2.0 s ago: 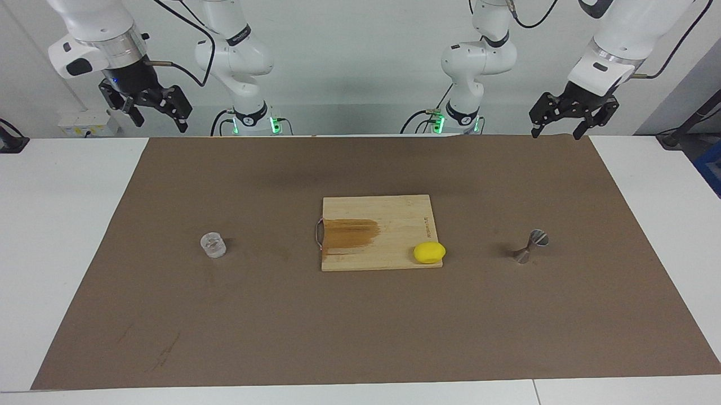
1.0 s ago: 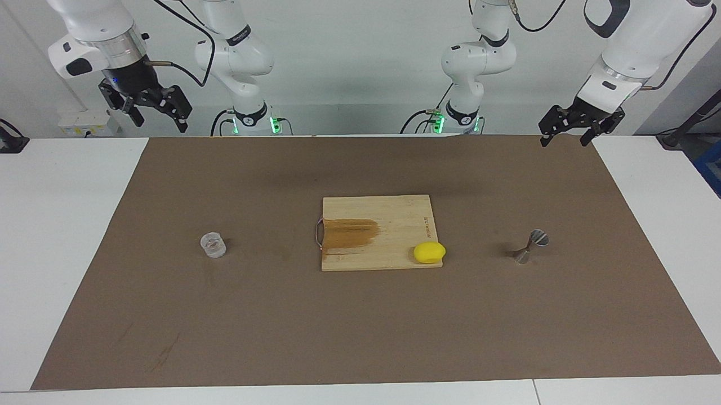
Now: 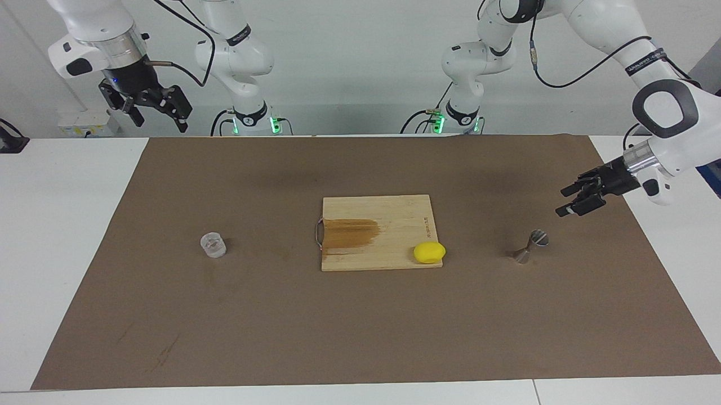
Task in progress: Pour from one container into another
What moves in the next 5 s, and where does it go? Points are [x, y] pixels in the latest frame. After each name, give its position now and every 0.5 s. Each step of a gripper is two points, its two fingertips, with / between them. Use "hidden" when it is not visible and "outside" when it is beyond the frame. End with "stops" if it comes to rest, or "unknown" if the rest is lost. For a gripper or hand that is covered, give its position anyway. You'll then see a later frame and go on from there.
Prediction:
right gripper: [562, 192]/[559, 214] [546, 203]/[565, 231] [533, 214]/[558, 244] [529, 222]/[556, 251] [528, 225]/[555, 253] [526, 230]/[552, 256] [527, 233]/[550, 256] [529, 236]/[545, 253] [530, 225]/[551, 247] [522, 216]/[553, 252] [522, 216]/[552, 250]

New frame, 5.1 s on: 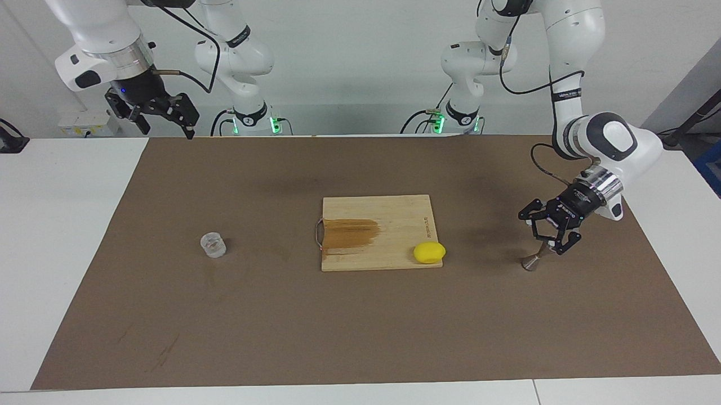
metal jigger: [540, 255] [540, 254] [540, 254] [539, 253] [537, 251] [502, 247] [429, 241] [367, 227] [350, 218] stops
left gripper: [145, 133]/[190, 138] [145, 133]/[190, 138] [144, 127]/[189, 133] [148, 126]/[193, 132] [153, 125]/[198, 131] [154, 124]/[199, 130] [154, 122]/[199, 129] [155, 123]/[196, 133] [169, 147]/[192, 160] [179, 197]/[183, 216] [187, 205]/[181, 237]
right gripper: [522, 216]/[552, 250] [543, 234]/[564, 253] [536, 232]/[567, 259] [533, 235]/[558, 257] [534, 238]/[549, 254] [500, 234]/[513, 252] [426, 226]/[438, 245] [362, 211]/[373, 230] [344, 204]/[353, 222] [340, 204]/[353, 224] [340, 202]/[358, 227]

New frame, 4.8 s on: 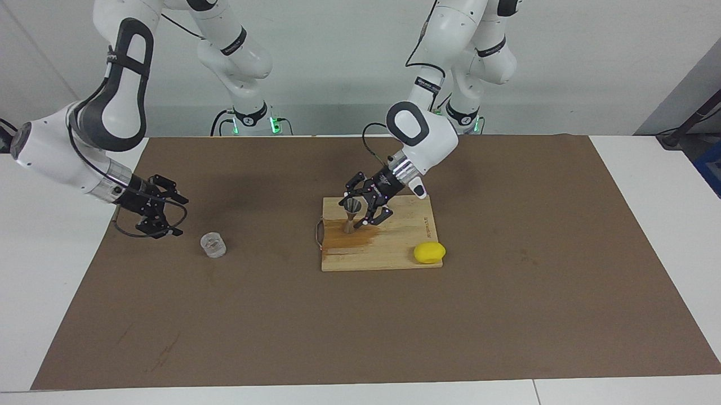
small clear glass: [213, 244] [213, 244] [213, 244] [213, 244] [213, 244] [215, 244] [219, 240] [241, 233] [282, 223] [322, 213] [326, 213]
left gripper: [186, 201]/[180, 234] [189, 211]/[183, 242] [196, 224]/[189, 256] [205, 227]/[199, 257] [213, 230]/[207, 257] [218, 231]/[212, 256] [221, 228]/[216, 252] [241, 222]/[237, 245] [281, 214]/[278, 236] [319, 205]/[318, 225] [325, 206]/[325, 224]
right gripper: [340, 204]/[357, 226] [341, 198]/[360, 225] [350, 189]/[371, 215] [432, 218]/[446, 240] [506, 236]/[514, 253] [543, 205]/[551, 217] [542, 163]/[574, 165] [540, 146]/[581, 144] [544, 141]/[584, 140] [545, 133]/[586, 132] [543, 131]/[584, 130]

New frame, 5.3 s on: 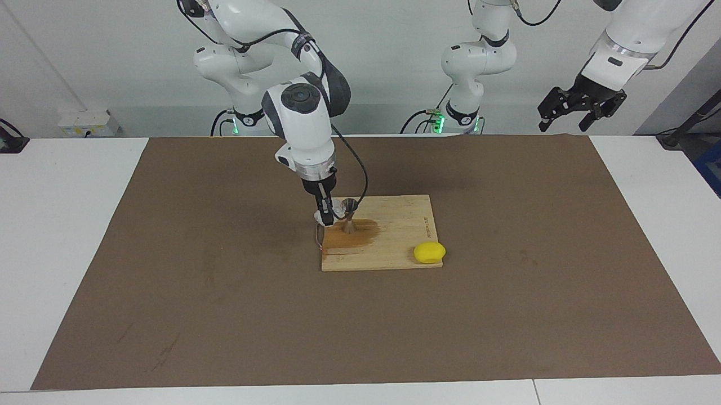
small clear glass: [329, 213] [331, 212] [331, 209] [333, 207] [338, 205] [341, 204] [336, 204] [307, 216] [254, 224] [236, 226] [234, 228]
left gripper: [329, 207]/[329, 224] [341, 207]/[333, 222] [345, 207]/[335, 218] [347, 206]/[336, 217] [348, 204]/[339, 215] [345, 200]/[339, 214] [337, 199]/[333, 216] [304, 206]/[302, 228] [253, 213]/[250, 235] [236, 215]/[234, 237] [233, 215]/[230, 240]

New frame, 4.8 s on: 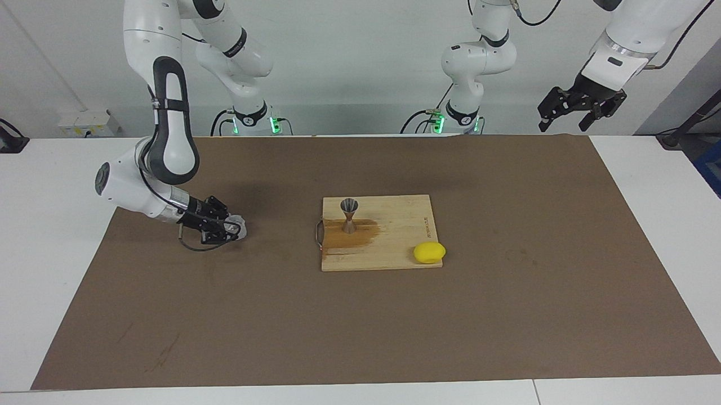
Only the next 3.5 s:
left gripper: [234, 216]/[232, 239] [230, 213]/[226, 243] [215, 205]/[212, 234] [228, 215]/[233, 228] [199, 199]/[232, 208] [167, 167]/[207, 172] [149, 145]/[192, 151] [152, 145]/[194, 151]

